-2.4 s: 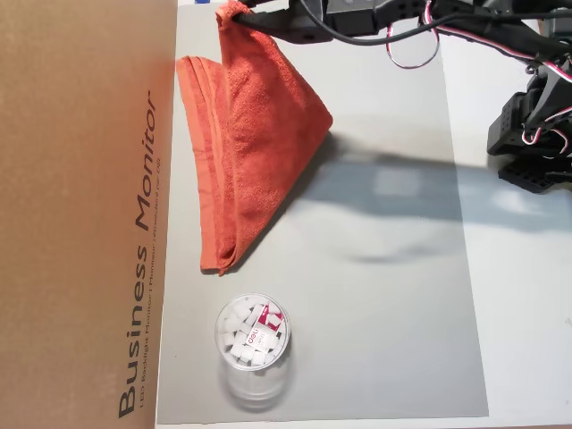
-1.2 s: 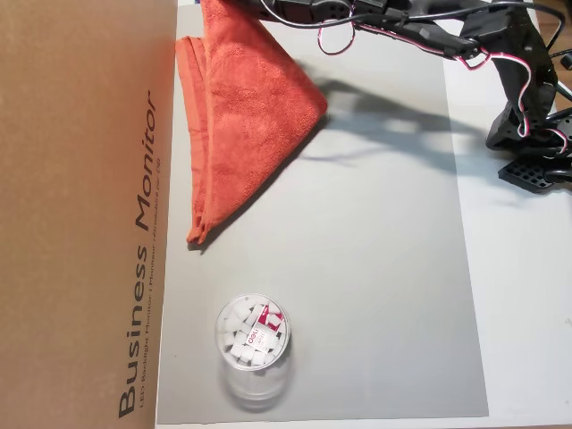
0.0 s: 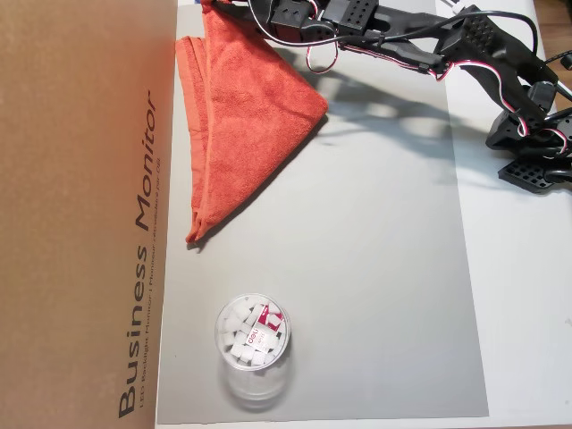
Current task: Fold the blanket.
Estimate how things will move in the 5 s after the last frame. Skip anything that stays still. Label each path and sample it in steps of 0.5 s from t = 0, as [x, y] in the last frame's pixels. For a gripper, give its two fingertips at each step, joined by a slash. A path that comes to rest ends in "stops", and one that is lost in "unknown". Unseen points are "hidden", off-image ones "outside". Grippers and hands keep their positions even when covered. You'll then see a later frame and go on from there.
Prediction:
gripper: outside [207, 7]/[208, 7] [209, 13]/[214, 6] [206, 14]/[211, 7] [209, 11]/[214, 4] [221, 25]/[226, 18] [226, 19]/[227, 18] [215, 34]/[215, 34] [222, 119]/[222, 119] [248, 123]/[248, 123] [263, 125]/[263, 125]

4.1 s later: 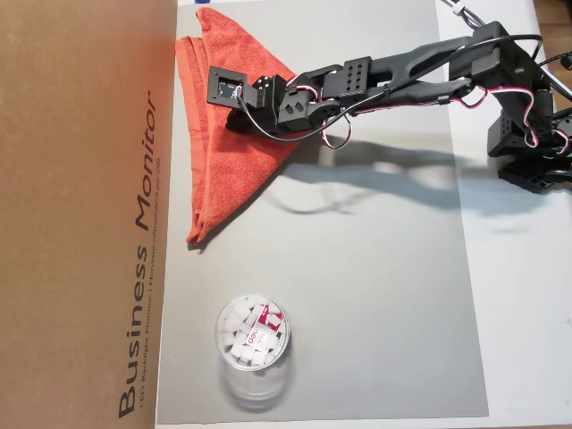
orange towel: [241, 117] [242, 117] [243, 117] [243, 117] [246, 116] [257, 114] [268, 112] [277, 110] [283, 109] stops
gripper: [226, 122]/[226, 122] [255, 124]/[255, 124] [263, 125]/[263, 125] [265, 127]/[265, 127] [271, 126]/[271, 126] [289, 122]/[289, 122] [290, 106]/[290, 106] [283, 82]/[283, 82] [306, 114]/[306, 114] [302, 118]/[302, 118] [290, 103]/[290, 103]

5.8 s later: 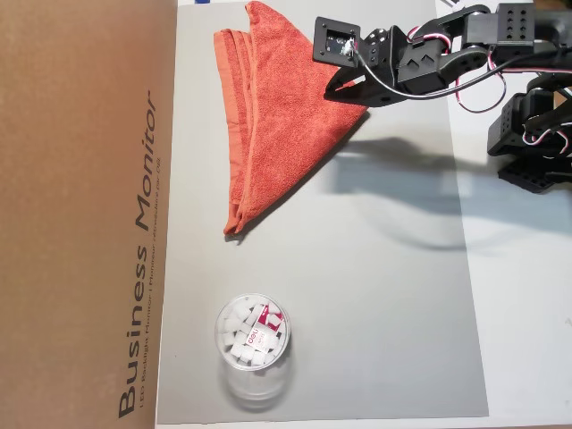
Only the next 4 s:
gripper: [323, 93]/[323, 93] [353, 95]/[353, 95] [380, 115]/[380, 115] [396, 131]/[396, 131] [401, 140]/[401, 139] [399, 146]/[399, 146] [413, 152]/[413, 152] [423, 155]/[423, 155] [423, 155]/[423, 155]

